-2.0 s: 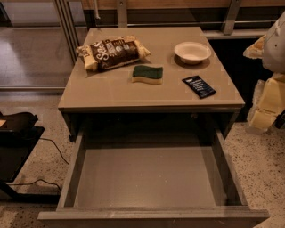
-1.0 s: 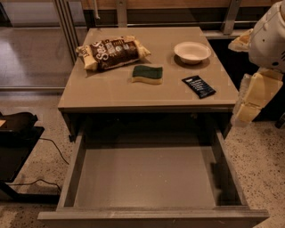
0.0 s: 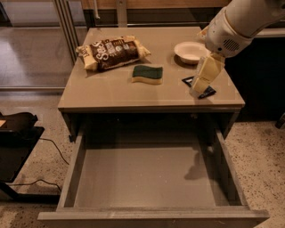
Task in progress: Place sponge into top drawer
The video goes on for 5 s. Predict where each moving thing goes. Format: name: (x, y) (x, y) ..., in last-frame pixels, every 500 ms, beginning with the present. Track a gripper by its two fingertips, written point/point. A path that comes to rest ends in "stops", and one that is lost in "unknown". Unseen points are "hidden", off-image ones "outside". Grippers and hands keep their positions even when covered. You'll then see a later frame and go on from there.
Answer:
robot gripper: (194, 95)/(197, 35) (186, 94)/(188, 36) (178, 92)/(179, 37) (167, 91)/(168, 42) (156, 92)/(158, 47) (151, 89)/(152, 48) (152, 91)/(153, 53) (150, 87)/(150, 59) (147, 83)/(147, 64) stops

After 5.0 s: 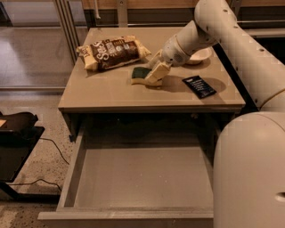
green and yellow sponge: (147, 77) (148, 78) (152, 82) (158, 92) (161, 111) (162, 131) (160, 146) (159, 148) (159, 154) (159, 156) (159, 158)
robot gripper: (147, 81)/(147, 65) (148, 83)/(149, 67) (152, 87)/(152, 70) (158, 99)/(157, 79) (162, 120)/(162, 98) (163, 141)/(164, 118) (160, 157)/(163, 134) (158, 158)/(161, 137) (159, 163)/(161, 143) (159, 165)/(162, 145) (159, 167)/(161, 147)

